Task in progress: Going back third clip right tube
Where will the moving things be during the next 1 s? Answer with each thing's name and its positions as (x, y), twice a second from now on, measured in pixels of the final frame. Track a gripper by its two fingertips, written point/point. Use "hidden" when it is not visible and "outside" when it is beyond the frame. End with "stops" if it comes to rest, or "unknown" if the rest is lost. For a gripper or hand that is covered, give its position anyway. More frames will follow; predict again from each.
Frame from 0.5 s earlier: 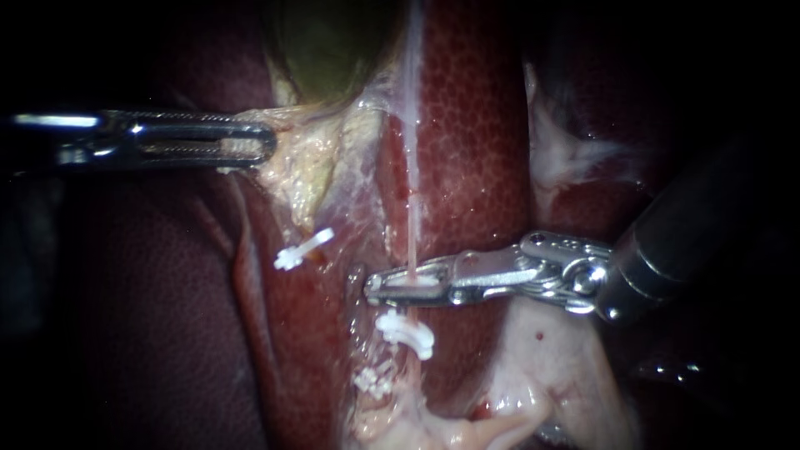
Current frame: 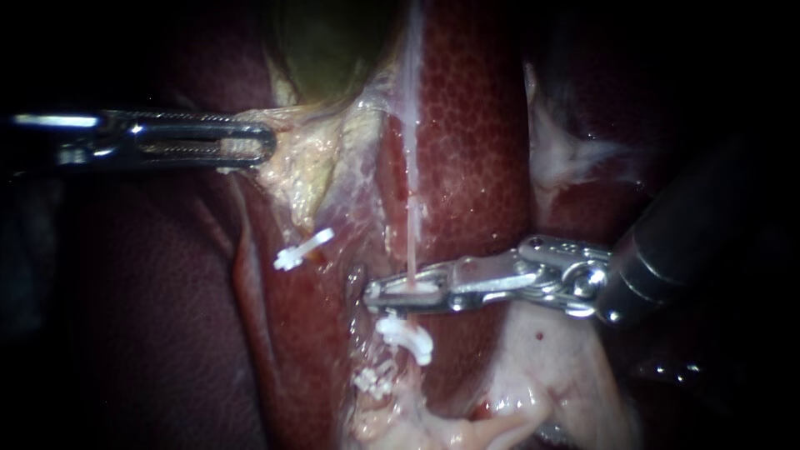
right gripper: (369, 286)/(368, 302) (388, 249)/(389, 310) (439, 225)/(441, 292)

